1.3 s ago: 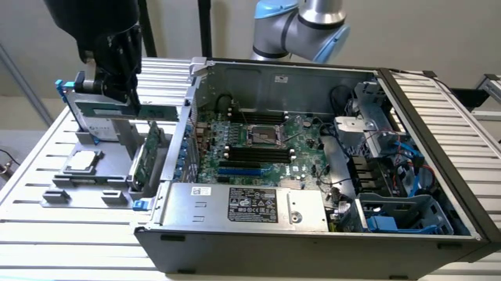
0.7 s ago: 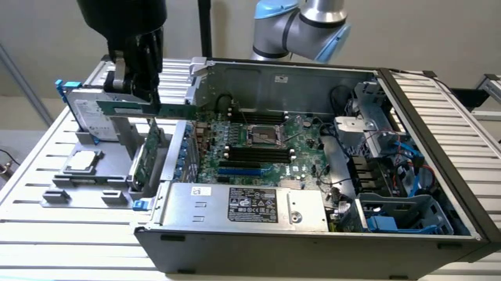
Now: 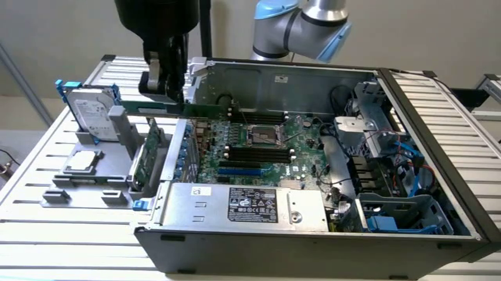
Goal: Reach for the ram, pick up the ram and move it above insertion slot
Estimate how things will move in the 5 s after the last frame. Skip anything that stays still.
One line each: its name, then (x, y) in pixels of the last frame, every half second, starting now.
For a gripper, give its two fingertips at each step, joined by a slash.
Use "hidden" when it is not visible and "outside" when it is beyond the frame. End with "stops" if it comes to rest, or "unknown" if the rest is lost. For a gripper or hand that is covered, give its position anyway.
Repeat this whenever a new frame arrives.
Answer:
green RAM stick: (171, 109) (187, 107) (201, 104) (212, 99) (222, 95) (230, 91) (237, 91) (243, 92) (250, 94) (254, 95) (257, 96)
gripper: (181, 110)/(181, 112) (198, 109)/(198, 111) (211, 105)/(211, 107) (221, 100)/(221, 102) (230, 95)/(230, 97) (238, 91)/(238, 93) (245, 92)/(245, 93) (251, 93)/(251, 95) (257, 94)/(257, 96) (261, 95)/(261, 97) (264, 96)/(264, 98)

